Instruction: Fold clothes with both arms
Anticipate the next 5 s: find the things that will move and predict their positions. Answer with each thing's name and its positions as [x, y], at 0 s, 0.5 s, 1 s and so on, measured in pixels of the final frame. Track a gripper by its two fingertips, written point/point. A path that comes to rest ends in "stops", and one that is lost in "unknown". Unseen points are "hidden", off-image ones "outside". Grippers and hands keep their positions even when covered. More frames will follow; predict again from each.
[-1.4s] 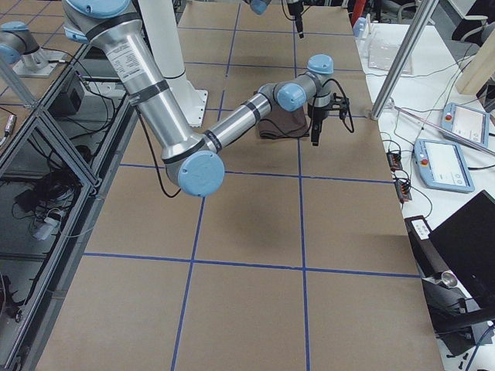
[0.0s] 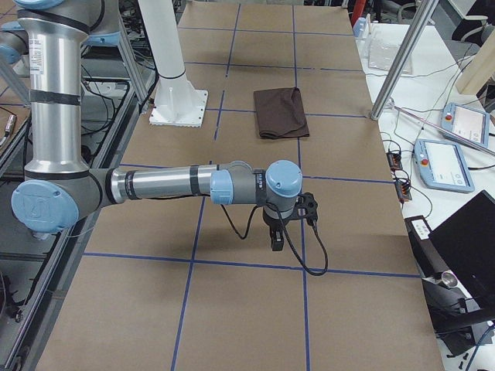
robot's right gripper: [267, 222]/[269, 249] [265, 227]/[265, 255] [262, 231]/[262, 259] [254, 239]/[251, 268] [254, 240]/[252, 268] [255, 239]/[253, 267] [256, 239]/[254, 267] [266, 243]/[265, 271] [272, 244]/[271, 272] stops

